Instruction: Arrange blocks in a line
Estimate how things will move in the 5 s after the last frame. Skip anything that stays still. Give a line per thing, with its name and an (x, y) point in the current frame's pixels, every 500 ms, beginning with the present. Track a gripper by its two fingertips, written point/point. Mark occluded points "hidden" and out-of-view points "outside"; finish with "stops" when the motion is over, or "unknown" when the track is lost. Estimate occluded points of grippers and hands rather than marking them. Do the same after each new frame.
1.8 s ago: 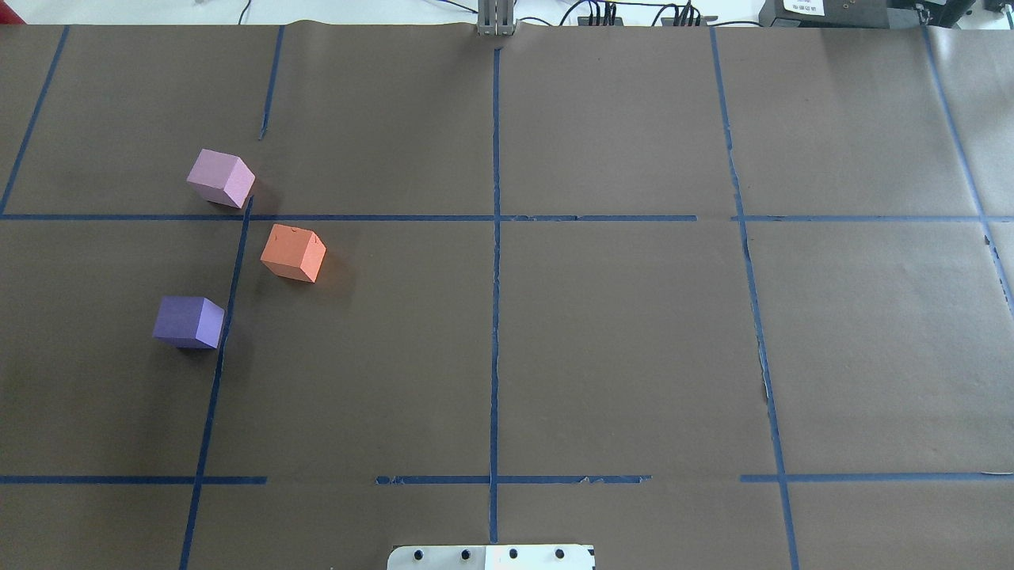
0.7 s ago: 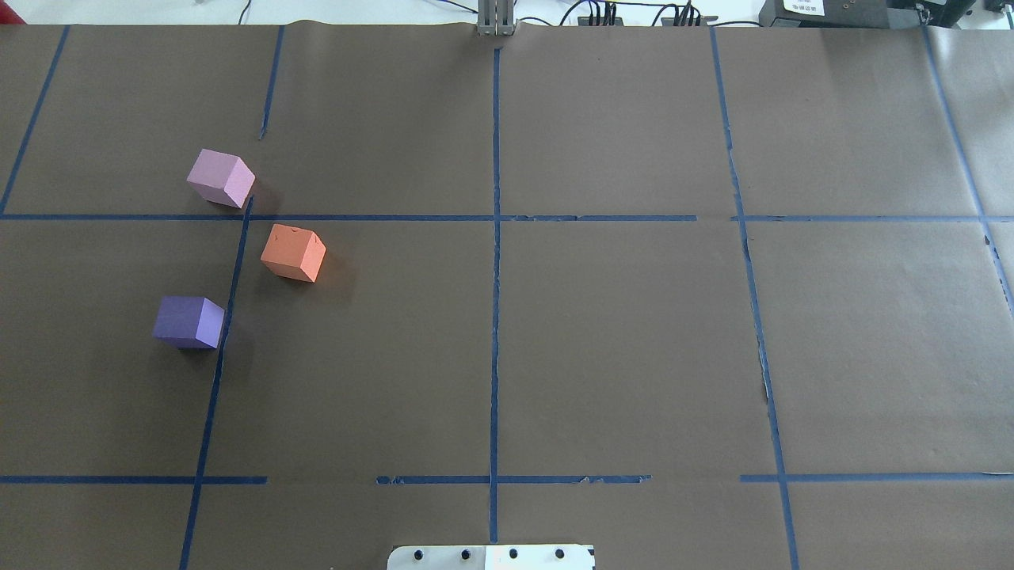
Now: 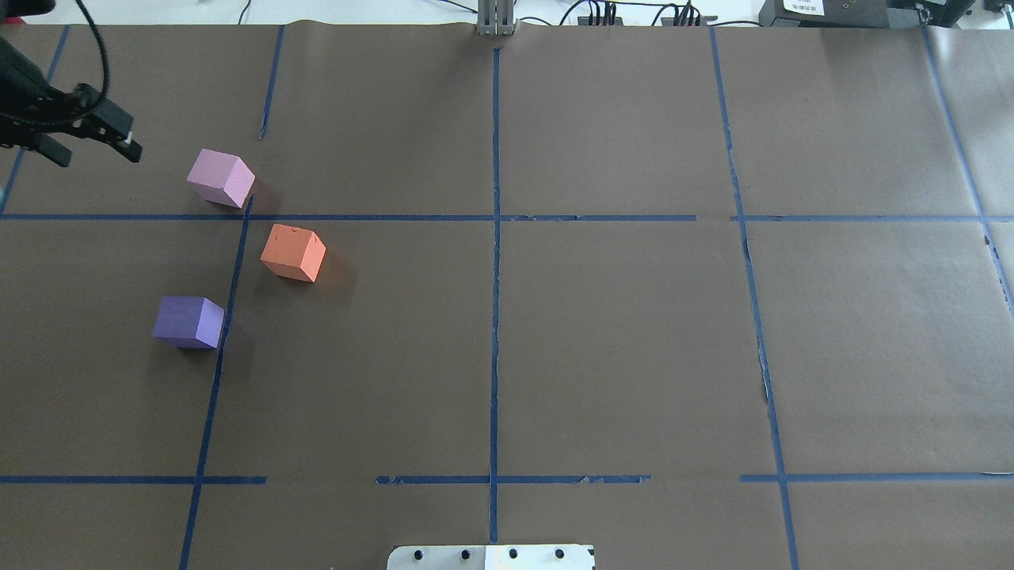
orange block: (293, 253) (293, 253) (293, 253) (293, 253) (293, 253) (293, 253) (293, 253) (277, 246) (216, 221) (155, 195) (118, 183)
robot's left gripper: (74, 161)/(140, 158) (214, 206)/(275, 209) (250, 232)/(306, 239) (253, 233)/(308, 240) (259, 240)/(313, 248) (262, 246)/(316, 255) (265, 247)/(317, 256) (270, 250)/(314, 257) (252, 224)/(285, 229) (167, 184)/(206, 192) (90, 180)/(131, 187)

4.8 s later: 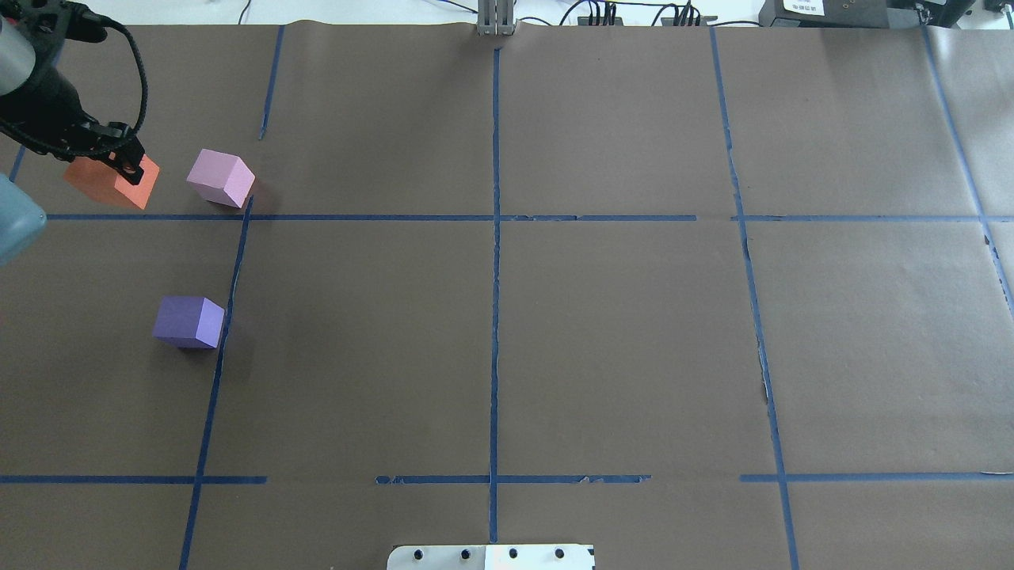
orange block: (112, 177) (132, 194) (152, 211) (178, 232) (195, 244) (203, 250) stops
robot's left gripper: (96, 171)/(137, 179) (102, 191)/(141, 196) (145, 213)/(180, 217) (163, 228)/(196, 232) (181, 242)/(213, 245) (187, 248)/(219, 252) (178, 246)/(224, 251) (177, 241)/(229, 247) (138, 194)/(195, 198) outside/(37, 139) outside

